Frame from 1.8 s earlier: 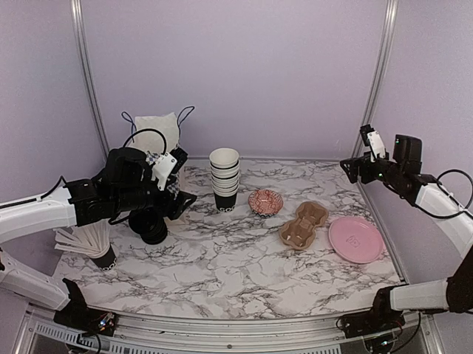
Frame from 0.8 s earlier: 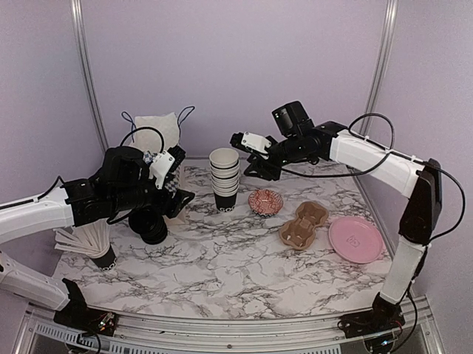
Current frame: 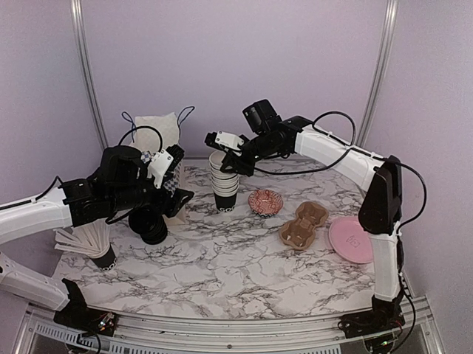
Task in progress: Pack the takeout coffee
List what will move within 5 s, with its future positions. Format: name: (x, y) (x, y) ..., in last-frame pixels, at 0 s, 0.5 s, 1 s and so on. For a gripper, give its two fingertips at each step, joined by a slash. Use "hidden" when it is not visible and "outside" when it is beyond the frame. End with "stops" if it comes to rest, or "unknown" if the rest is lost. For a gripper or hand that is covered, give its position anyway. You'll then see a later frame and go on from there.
black paper coffee cup: (225, 168) (228, 166) (227, 160) (232, 138) (242, 192) (247, 247) (242, 263) (241, 275) (245, 279) stops
robot's left gripper: (172, 176)/(192, 195) (172, 176)/(192, 195) (172, 176)/(192, 195) (172, 176)/(192, 195) (169, 178)/(188, 196) (160, 195)/(179, 206) (151, 203)/(168, 213) (148, 209)/(163, 218) (151, 218)/(163, 225) (155, 217)/(159, 220) (157, 217)/(157, 217)
robot's right gripper: (222, 171)/(224, 165) (223, 164)/(223, 164) (222, 153)/(222, 153) (227, 133)/(227, 132) (251, 175)/(251, 174) (246, 248)/(246, 248) (242, 265)/(242, 264) (247, 270)/(242, 258) (258, 247)/(254, 235) stops

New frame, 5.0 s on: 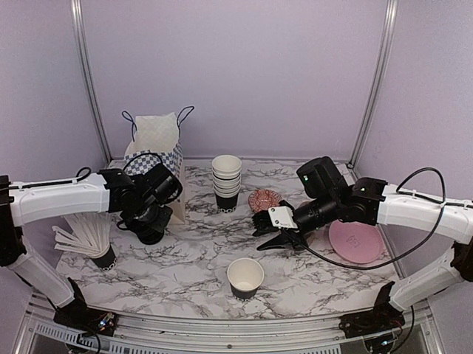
black plastic cup lid: (140, 219) (141, 218) (141, 218) (140, 216) (144, 213) (143, 216) (145, 216) (148, 215) (148, 215) (148, 214) (155, 204)
white paper-wrapped straw: (103, 226) (103, 226) (103, 226) (105, 228) (106, 229) (104, 228) (107, 228) (111, 229) (113, 229) (113, 228) (118, 219)
robot's left gripper: (157, 217)/(157, 217) (146, 210)/(151, 212) (122, 202)/(136, 206) (126, 207)/(136, 210) (130, 208)/(134, 209) (131, 207)/(132, 207) (134, 207)/(142, 210) (145, 216)/(157, 224) (150, 220)/(158, 225) (153, 222)/(156, 223) (157, 208)/(159, 209)

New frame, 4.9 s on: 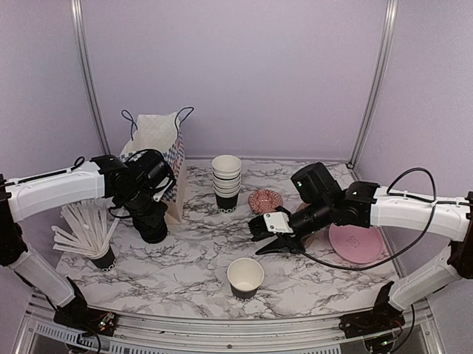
black plastic cup lid: (149, 212) (172, 182) (195, 153) (206, 154) (212, 153) (215, 156) (217, 158) (224, 158) (243, 176) (249, 223) (247, 255)
white paper-wrapped straw: (114, 226) (132, 201) (150, 177) (163, 175) (166, 174) (170, 177) (175, 186) (190, 224) (211, 277) (211, 282) (211, 282)
robot's left gripper: (155, 216)/(157, 217) (184, 175)/(186, 176) (204, 154)/(205, 155) (213, 157)/(214, 158) (218, 156)/(219, 157) (219, 158)/(220, 159) (223, 161)/(224, 161) (217, 163)/(223, 168) (183, 162)/(198, 171) (170, 186)/(185, 198) (159, 180)/(175, 193)
robot's right gripper: (257, 252)/(254, 240) (254, 214)/(252, 197) (266, 155)/(265, 148) (241, 165)/(235, 166) (231, 157)/(220, 162) (228, 156)/(217, 162) (226, 154)/(217, 159) (229, 154)/(221, 158) (253, 168)/(252, 160) (254, 249)/(247, 224) (254, 266)/(244, 243)

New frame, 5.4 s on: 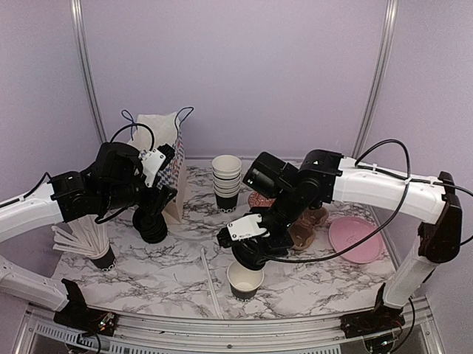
black plastic cup lid: (248, 254) (248, 262) (247, 266) (245, 271) stops
robot's left gripper: (159, 180)/(175, 193) (158, 179)/(174, 192) (158, 179)/(174, 192) (158, 179)/(174, 192) (159, 180)/(175, 193) (182, 190)/(197, 199) (211, 248)/(226, 257) (218, 255)/(231, 262) (228, 265)/(240, 271) stops
robot's right gripper: (256, 263)/(246, 239) (256, 270)/(245, 246) (256, 275)/(245, 251) (253, 278)/(241, 255) (252, 283)/(238, 254) (268, 242)/(264, 213) (283, 267)/(282, 252) (276, 277)/(272, 267) (268, 281)/(262, 274) (263, 280)/(260, 276) (260, 274)/(258, 271)

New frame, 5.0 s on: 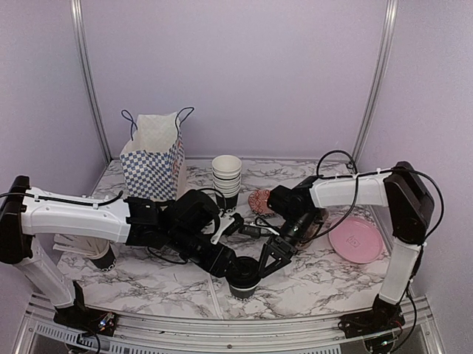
robot's left gripper: (228, 266)/(240, 273) (224, 261)/(239, 270) (222, 256)/(238, 264) (227, 259)/(239, 264) (229, 259)/(240, 264) (230, 260)/(239, 264) (230, 262)/(239, 267) (229, 260)/(242, 267) (220, 254)/(237, 262) (210, 252)/(227, 267) (211, 254)/(225, 274)
robot's right gripper: (260, 275)/(259, 272) (260, 263)/(258, 258) (269, 268)/(268, 262) (269, 272)/(266, 268) (265, 272)/(262, 268) (262, 271)/(261, 268) (260, 271)/(260, 268) (260, 270)/(260, 269) (261, 268)/(260, 264) (276, 280)/(271, 256) (257, 285)/(253, 256)

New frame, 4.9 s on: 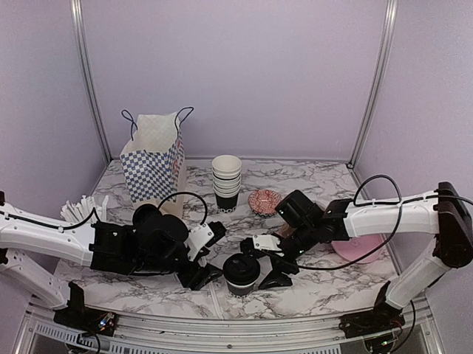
black paper coffee cup: (241, 277) (231, 266) (232, 265) (232, 265) (230, 265) (229, 264) (229, 264) (229, 264) (229, 263) (230, 261) (227, 258)
black plastic cup lid: (242, 268) (231, 257) (232, 257) (232, 257) (230, 256) (229, 255) (229, 255) (229, 255) (229, 254) (229, 252) (226, 249)
robot's left gripper: (208, 254)/(222, 274) (212, 253)/(226, 273) (206, 239)/(224, 255) (209, 238)/(229, 246) (206, 248)/(226, 255) (205, 249)/(225, 256) (207, 247)/(221, 251) (210, 251)/(222, 254) (212, 251)/(224, 254) stops
robot's right gripper: (260, 287)/(255, 258) (249, 262)/(252, 238) (257, 252)/(261, 231) (265, 274)/(264, 267) (251, 267)/(248, 262) (249, 257)/(248, 251) (250, 260)/(250, 257) (246, 264)/(245, 263) (245, 261)/(246, 262) (245, 259)/(248, 262) (243, 256)/(245, 259)

